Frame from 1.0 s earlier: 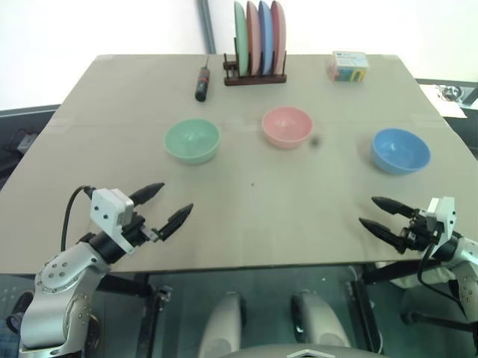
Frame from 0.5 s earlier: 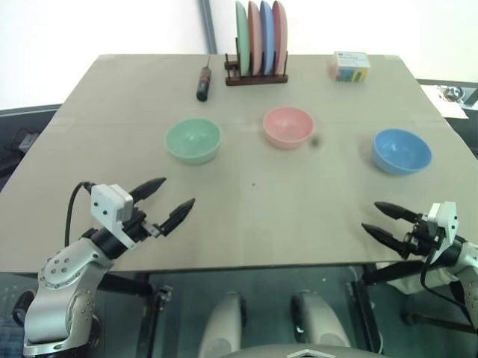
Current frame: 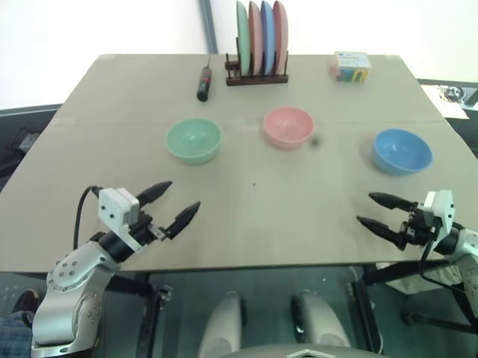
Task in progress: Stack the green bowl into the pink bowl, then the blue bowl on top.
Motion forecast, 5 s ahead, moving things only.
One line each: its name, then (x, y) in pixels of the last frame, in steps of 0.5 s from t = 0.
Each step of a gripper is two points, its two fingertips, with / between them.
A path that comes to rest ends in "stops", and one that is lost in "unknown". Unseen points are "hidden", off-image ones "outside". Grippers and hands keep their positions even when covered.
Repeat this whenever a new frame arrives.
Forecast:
pink bowl: (287, 128) (287, 128) (287, 128) (287, 128) (284, 128) (283, 142) (281, 159) (279, 173) stops
green bowl: (193, 141) (193, 141) (193, 141) (193, 141) (193, 141) (193, 141) (193, 141) (193, 141) (192, 139) (189, 133) (241, 116)
left gripper: (173, 182)/(201, 201) (175, 185)/(202, 205) (173, 178)/(201, 194) (179, 192)/(209, 212) (177, 192)/(207, 212) (177, 180)/(207, 200) (176, 164)/(206, 182) (172, 139)/(201, 157) (194, 144)/(220, 163) (202, 142)/(214, 148) (246, 133)/(257, 142)
right gripper: (368, 194)/(356, 216) (364, 183)/(347, 211) (300, 139)/(291, 169) (286, 139)/(277, 154) (282, 142)/(273, 153) (286, 147)/(279, 164) (293, 146)/(286, 173) (310, 139)/(300, 172) (324, 125)/(307, 158) (330, 123)/(312, 156) (332, 122)/(314, 154)

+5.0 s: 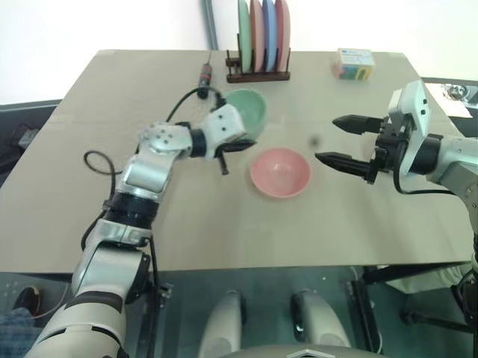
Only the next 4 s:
green bowl: (241, 116) (281, 139) (280, 166) stops
blue bowl: hidden hidden (400, 151) (400, 151) (403, 142) (350, 149) (288, 162) (279, 166) (281, 167)
left gripper: (246, 133)/(257, 142) (288, 156)/(291, 170) (275, 113)/(287, 142) (220, 124)/(237, 142) (210, 122)/(229, 142) (206, 129)/(225, 148) (202, 137)/(220, 156) (192, 158)/(210, 176) (178, 169)/(197, 186)
right gripper: (332, 122)/(314, 154) (330, 123)/(312, 156) (354, 130)/(332, 153) (376, 135)/(355, 155) (376, 139)/(370, 154) (332, 146)/(328, 162) (276, 158)/(275, 176) (312, 148)/(305, 174) (350, 148)/(341, 175)

